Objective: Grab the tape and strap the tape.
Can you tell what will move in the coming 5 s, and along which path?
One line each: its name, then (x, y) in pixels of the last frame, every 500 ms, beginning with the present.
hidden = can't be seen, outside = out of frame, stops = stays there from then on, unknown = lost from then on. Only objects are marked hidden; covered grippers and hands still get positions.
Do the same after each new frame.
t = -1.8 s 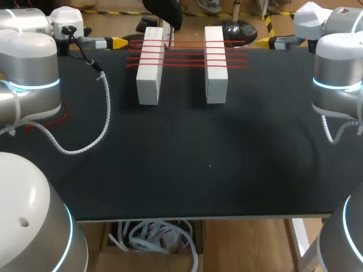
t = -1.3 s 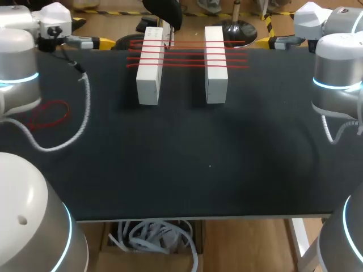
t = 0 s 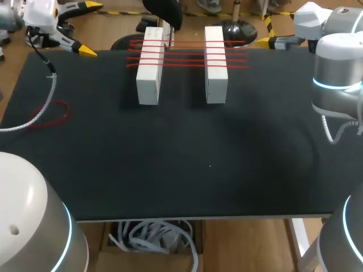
robot's left gripper: (100, 29) (106, 42) (113, 54) (118, 60) (123, 61) (124, 63) (126, 64) (128, 65) stops

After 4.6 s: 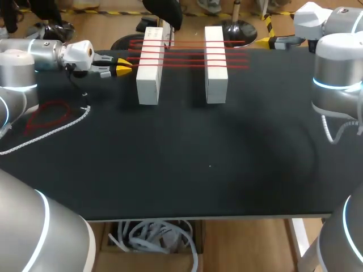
red zip tie: (188, 66) (187, 66) (186, 66) (183, 68) (180, 69) (179, 67) (181, 61) (182, 55) (181, 54) (177, 56) (178, 52)
robot's left gripper: (129, 67) (128, 66) (126, 61) (123, 55) (122, 52) (121, 50) (122, 48) (117, 40) (115, 37) (111, 43) (114, 47)

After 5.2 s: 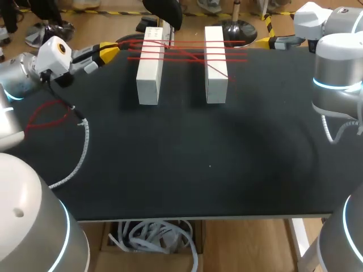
red zip tie: (179, 50) (177, 54) stops
robot's right gripper: (275, 30) (275, 30) (275, 30) (275, 30) (280, 23) (289, 29) (281, 38) (276, 46) (274, 46) (267, 57) (254, 74)

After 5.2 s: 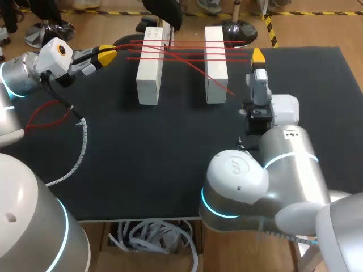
red zip tie: (177, 57) (177, 57) (177, 57) (177, 57) (177, 57) (178, 56) (179, 55) (180, 54) (181, 53) (182, 52) (183, 50)
robot's right gripper: (251, 78) (240, 82) (234, 83) (227, 78) (226, 74) (227, 71) (226, 70) (228, 69) (228, 72) (227, 71) (225, 70)

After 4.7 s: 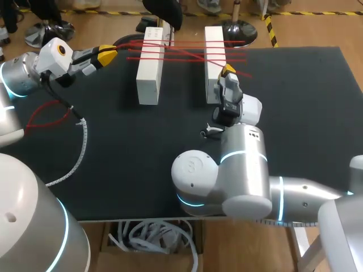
red zip tie: (182, 52) (184, 49) (186, 46) (188, 42) (188, 40) (188, 37) (189, 36) (189, 37) (191, 36) stops
robot's left gripper: (112, 51) (112, 51) (115, 54) (118, 51) (118, 46) (120, 39) (122, 34) (123, 35) (127, 37) (129, 34) (130, 33)

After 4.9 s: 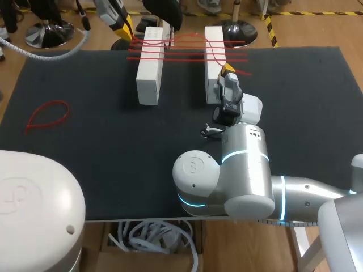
red zip tie: (192, 35) (195, 37) (196, 50) (196, 63) (195, 63) (195, 61) (192, 60) (188, 60) (187, 60) (189, 60) (191, 60)
robot's right gripper: (226, 70) (231, 70) (241, 65) (243, 55) (243, 52) (237, 35) (230, 27) (221, 25) stops

